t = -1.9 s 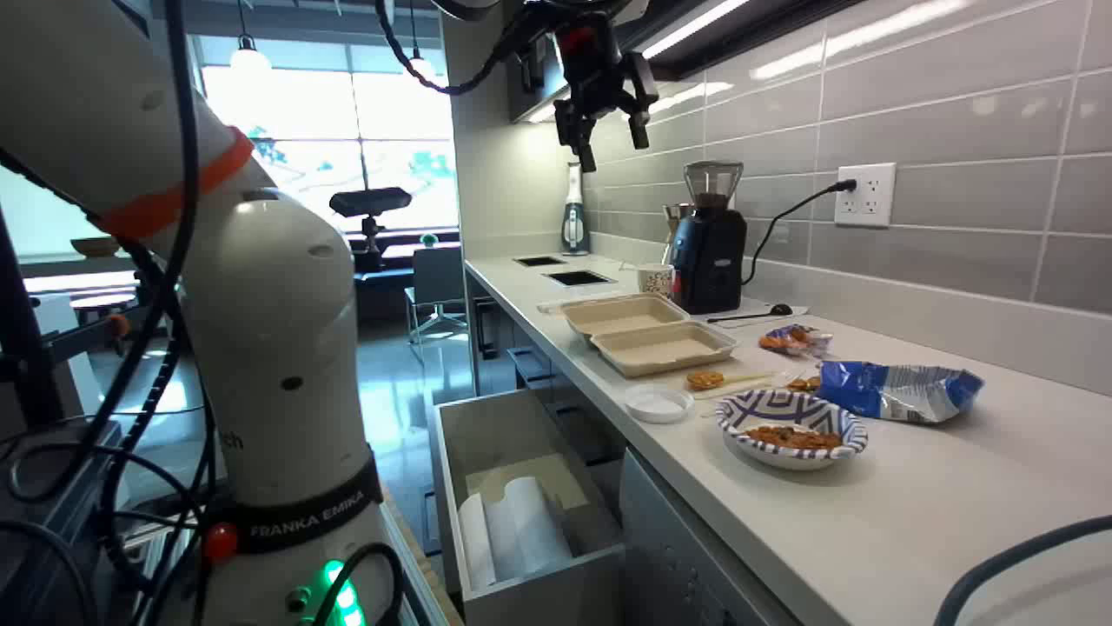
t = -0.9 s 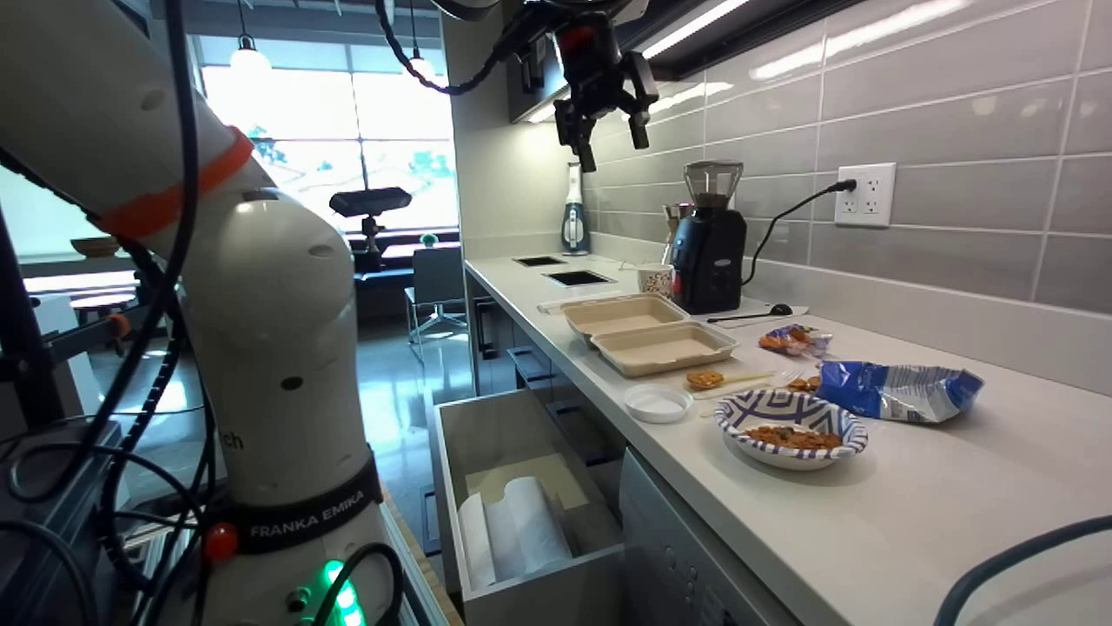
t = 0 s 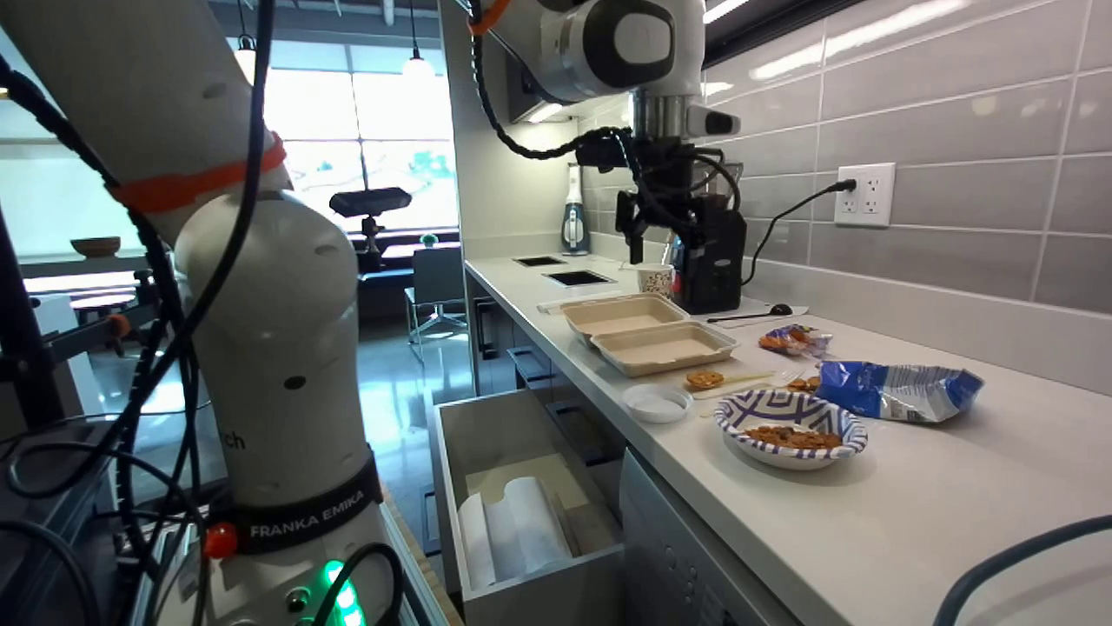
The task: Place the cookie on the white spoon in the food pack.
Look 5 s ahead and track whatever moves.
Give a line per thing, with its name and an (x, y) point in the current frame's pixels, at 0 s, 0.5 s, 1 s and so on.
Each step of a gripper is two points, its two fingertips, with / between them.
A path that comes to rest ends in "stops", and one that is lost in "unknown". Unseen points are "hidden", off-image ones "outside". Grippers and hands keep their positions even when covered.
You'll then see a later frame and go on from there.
gripper: (689, 276)/(639, 266) (694, 309)/(648, 295) (697, 309)/(652, 295) (710, 326)/(671, 312) (730, 338)/(691, 324) (740, 351)/(701, 337) (750, 361)/(714, 346) (749, 370)/(720, 357) (746, 376)/(723, 366) stops

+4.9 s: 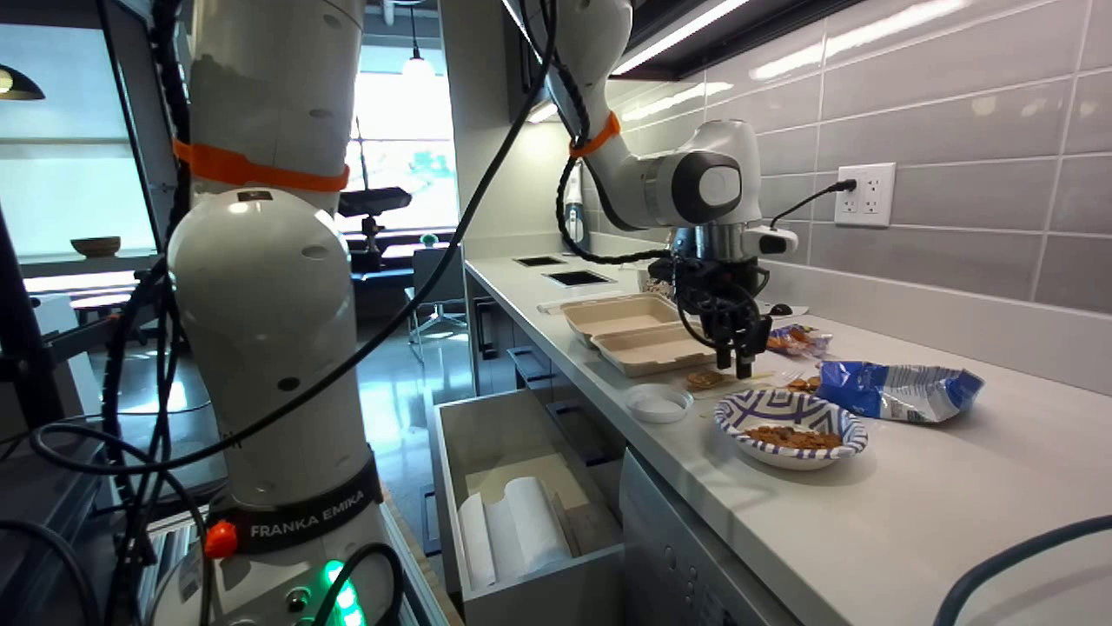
white spoon: (728, 379) (728, 379) (728, 379) (728, 378) (729, 374) (735, 365) (731, 355) (723, 346) (715, 336) (706, 331) (687, 321)
golden-brown cookie: (704, 379) (704, 379) (704, 379) (703, 378) (705, 374) (712, 365) (709, 355) (701, 346) (694, 336) (686, 331) (666, 321)
gripper: (744, 376)/(725, 368) (743, 377)/(728, 370) (741, 379)/(728, 373) (737, 378)/(732, 375) (740, 376)/(734, 373) (747, 368)/(742, 365) (746, 353)/(741, 351) (724, 336)/(719, 335) (725, 336)/(720, 334) (721, 335)/(716, 333) (697, 324)/(693, 322)

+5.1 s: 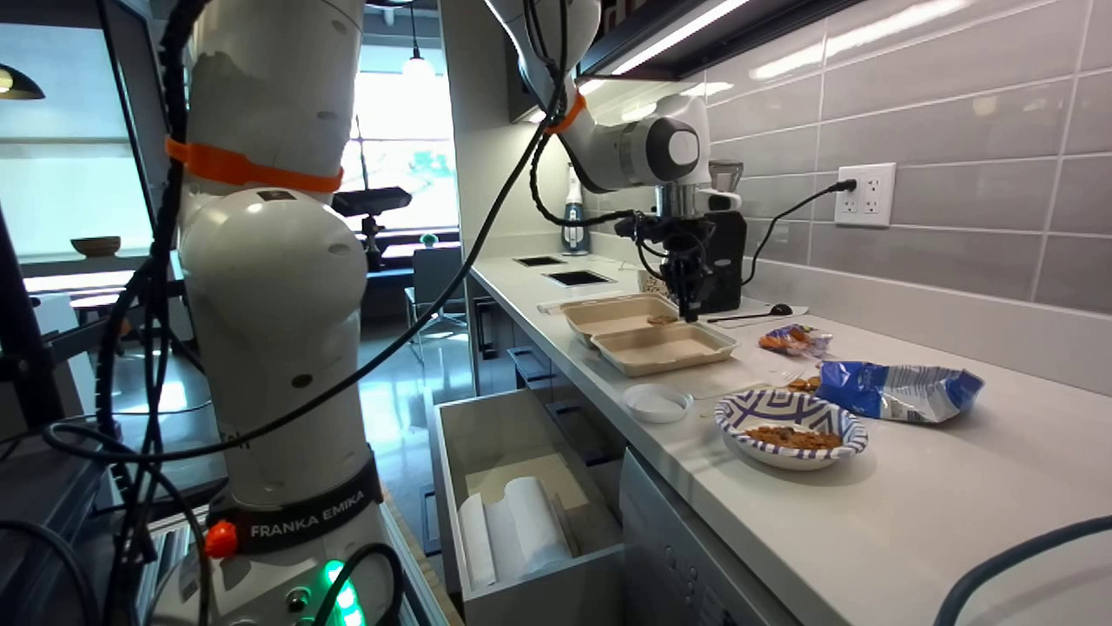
white spoon: (681, 318) (667, 314) (659, 309) (657, 304) (656, 300) (661, 296) (665, 295) (662, 293) (653, 288) (645, 282) (638, 277)
golden-brown cookie: (660, 318) (647, 314) (639, 309) (638, 304) (637, 301) (642, 300) (646, 300) (645, 299) (638, 294) (631, 289) (624, 283)
gripper: (692, 320)/(687, 319) (675, 313)/(671, 311) (667, 310)/(663, 308) (666, 304)/(662, 302) (663, 301)/(660, 299) (669, 294)/(665, 292) (675, 292)/(671, 290) (669, 294)/(665, 292) (661, 283)/(657, 281) (656, 275)/(652, 273) (646, 269)/(641, 267)

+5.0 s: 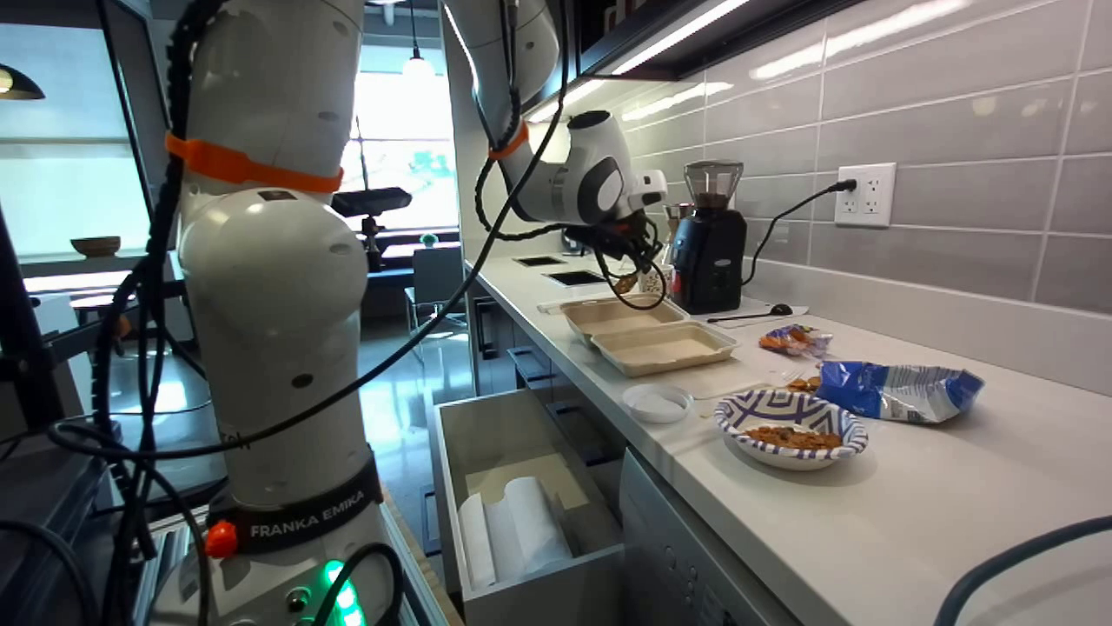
white spoon: (638, 277) (645, 265) (648, 257) (649, 253) (646, 250) (645, 246) (646, 240) (647, 237) (652, 240) (671, 246) (689, 252)
golden-brown cookie: (624, 283) (633, 276) (638, 268) (641, 266) (638, 264) (635, 260) hidden hidden hidden hidden hidden
gripper: (646, 269)/(641, 267) (653, 259)/(648, 258) (653, 252)/(648, 250) (657, 247)/(652, 246) (650, 243)/(645, 242) (647, 238)/(642, 236) (658, 230)/(652, 229) (656, 231)/(651, 230) (657, 240)/(651, 239) (672, 245)/(666, 245) (698, 249)/(692, 248)

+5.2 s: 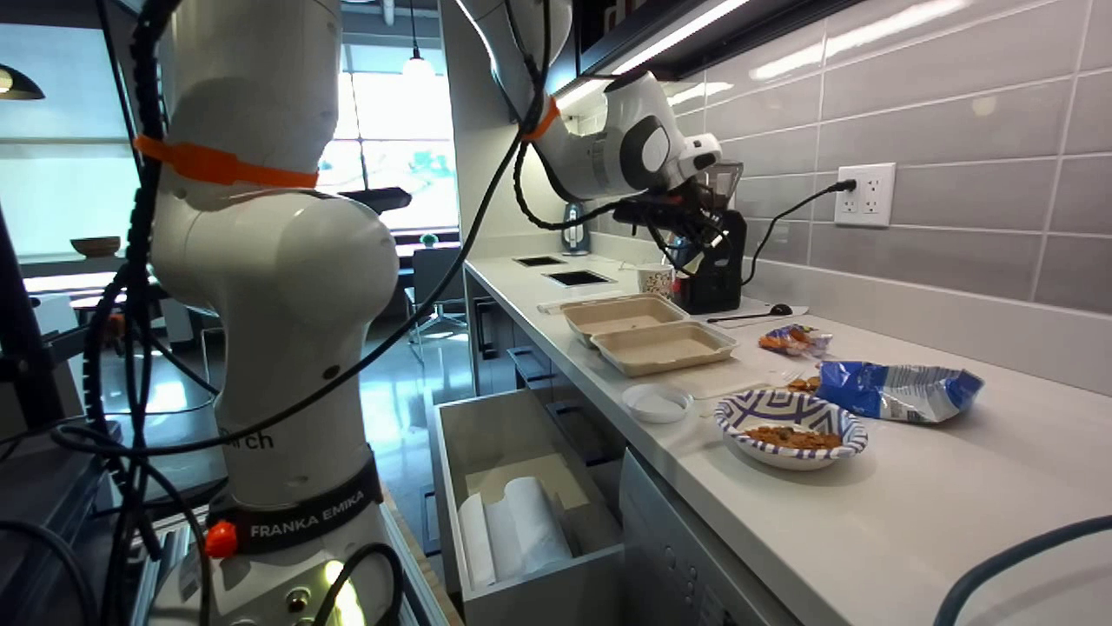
white spoon: (697, 254) (685, 257) (690, 273) (705, 285) (715, 295) (720, 301) (724, 310) (723, 321) (726, 331) (729, 343) (726, 353)
gripper: (707, 252)/(702, 251) (690, 257)/(686, 256) (696, 272)/(691, 271) (715, 281)/(709, 280) (725, 298)/(719, 297) (726, 299)/(721, 297) (733, 309)/(727, 308) (731, 318)/(725, 316) (733, 331)/(726, 330) (743, 342)/(736, 341) (736, 354)/(729, 352)

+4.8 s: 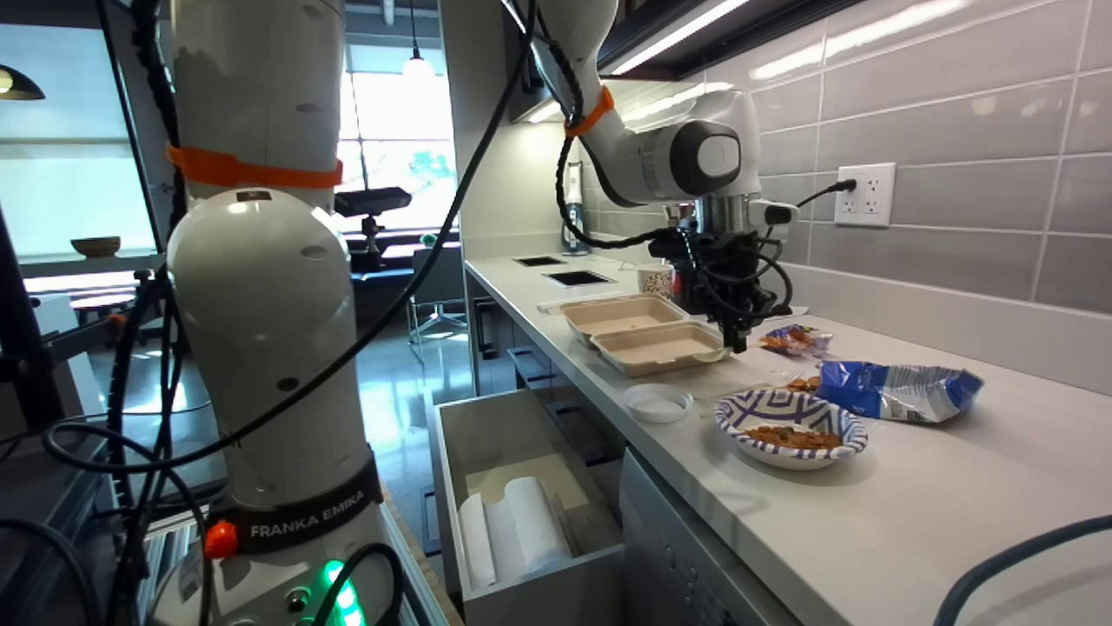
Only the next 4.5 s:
white spoon: (730, 351) (721, 357) (719, 362) (719, 367) (718, 376) stops
gripper: (740, 351)/(733, 349) (730, 358)/(724, 356) (728, 363)/(722, 360) (727, 369)/(721, 366) (726, 377)/(720, 374) (743, 376)/(715, 364) (761, 363)/(718, 346) (772, 356)/(727, 341) (773, 343)/(728, 331) (760, 336)/(715, 325)

